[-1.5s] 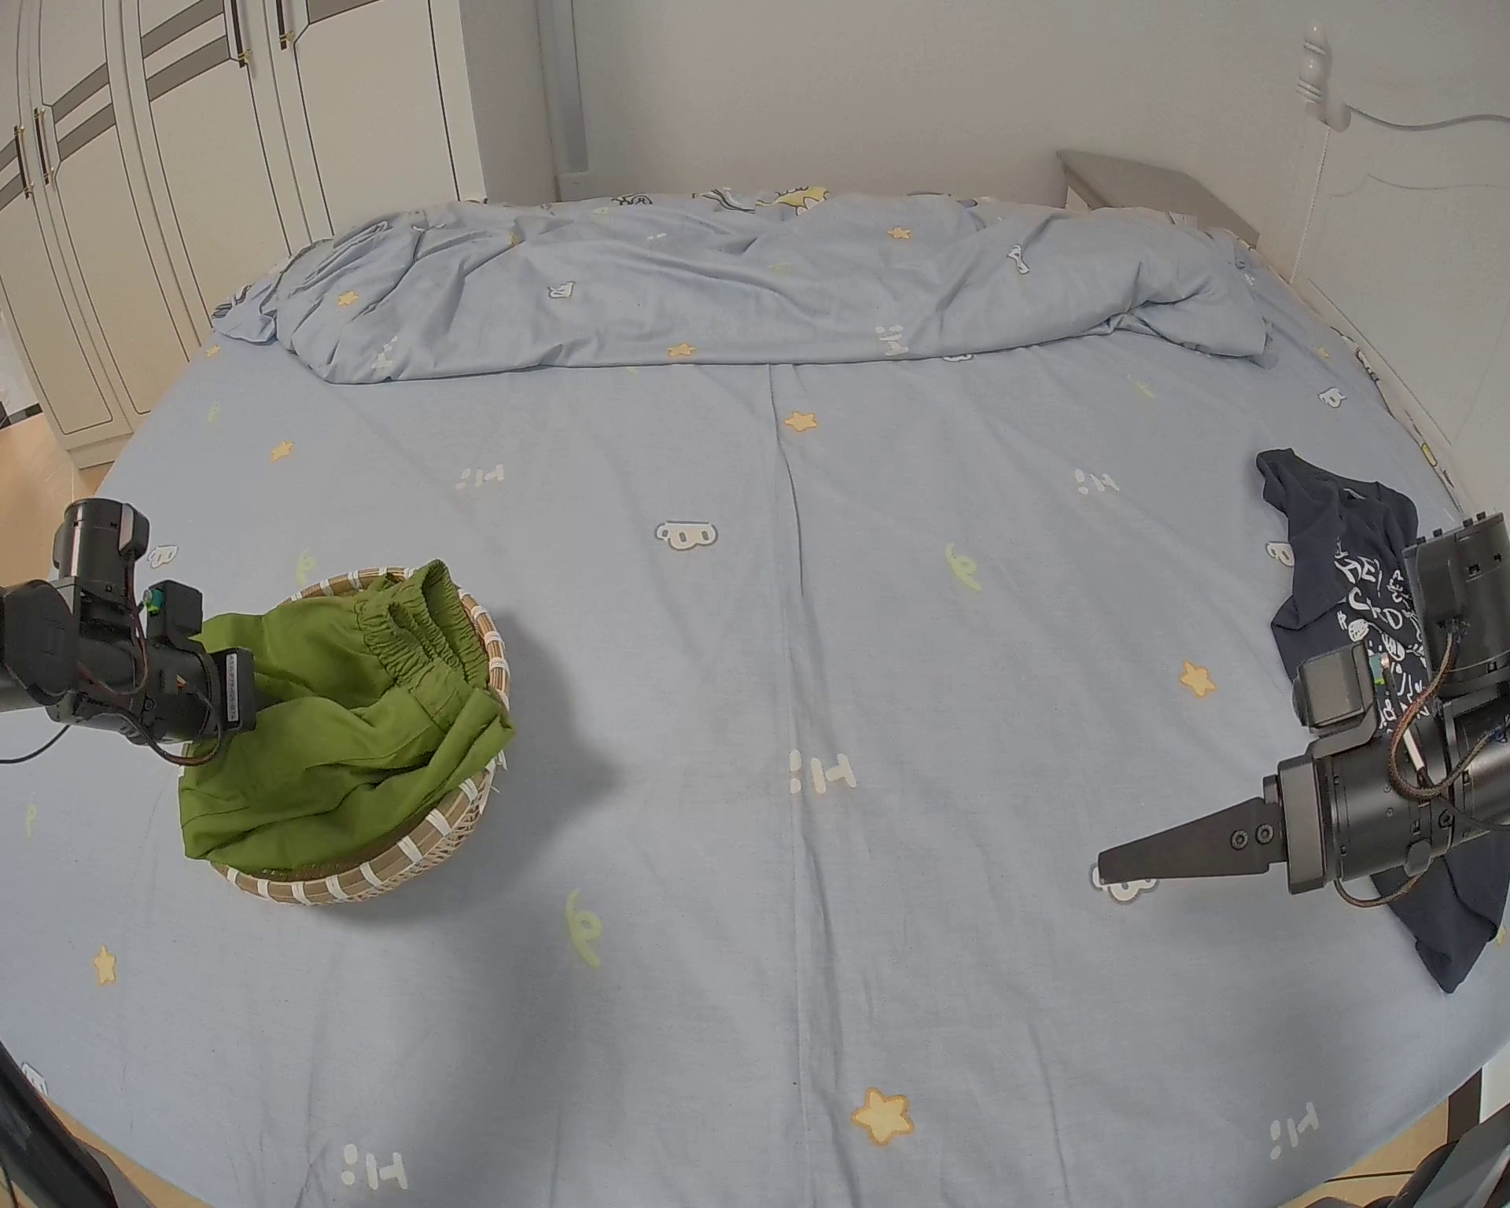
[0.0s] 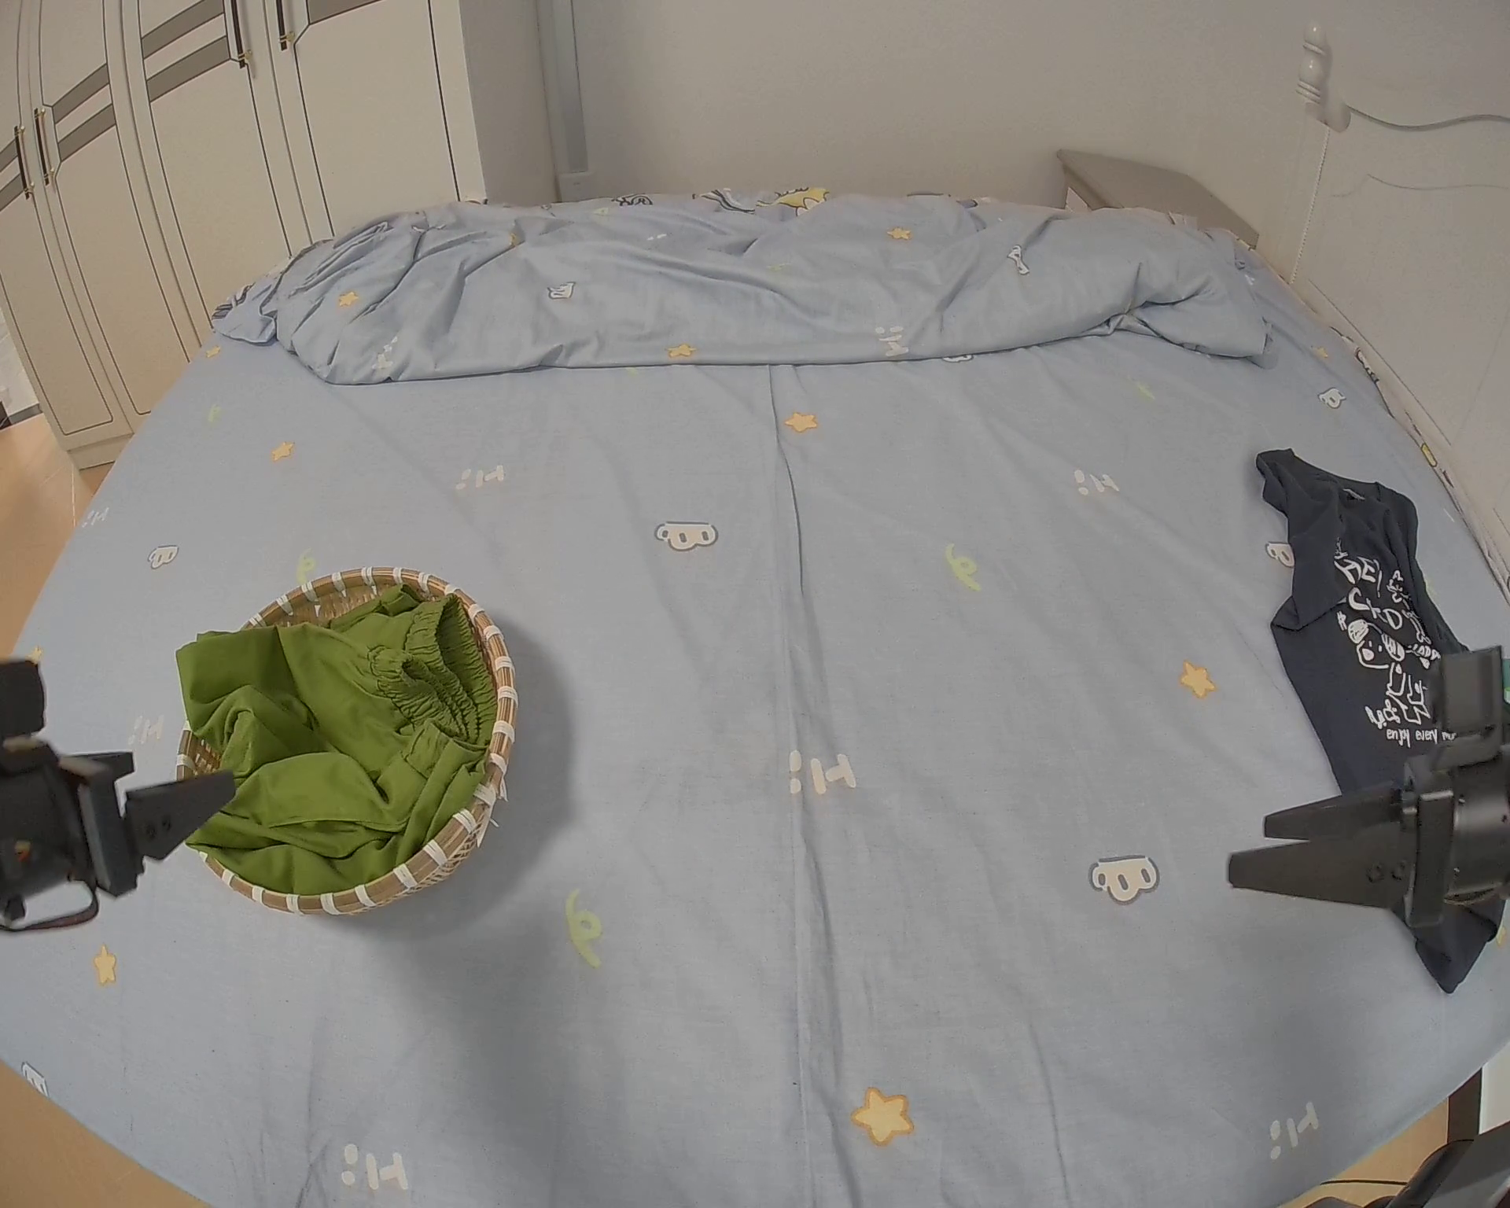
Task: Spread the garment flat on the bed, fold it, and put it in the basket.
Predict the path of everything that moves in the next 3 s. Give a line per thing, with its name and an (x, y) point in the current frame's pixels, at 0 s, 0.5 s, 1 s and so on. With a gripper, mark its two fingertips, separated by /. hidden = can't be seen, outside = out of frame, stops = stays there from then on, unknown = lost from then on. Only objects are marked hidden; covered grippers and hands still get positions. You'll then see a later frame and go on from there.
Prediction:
robot's left gripper: (132, 750)/(230, 774) (88, 988)/(198, 1080) (89, 1055)/(194, 1119) (76, 1021)/(186, 1084) stops
robot's right gripper: (1231, 870)/(1267, 826) (1413, 1052)/(1445, 937) (1362, 1180)/(1418, 1053) (1392, 1085)/(1472, 1003) (1429, 1111)/(1501, 1049) (1426, 985)/(1506, 926) (1404, 1007)/(1488, 962)

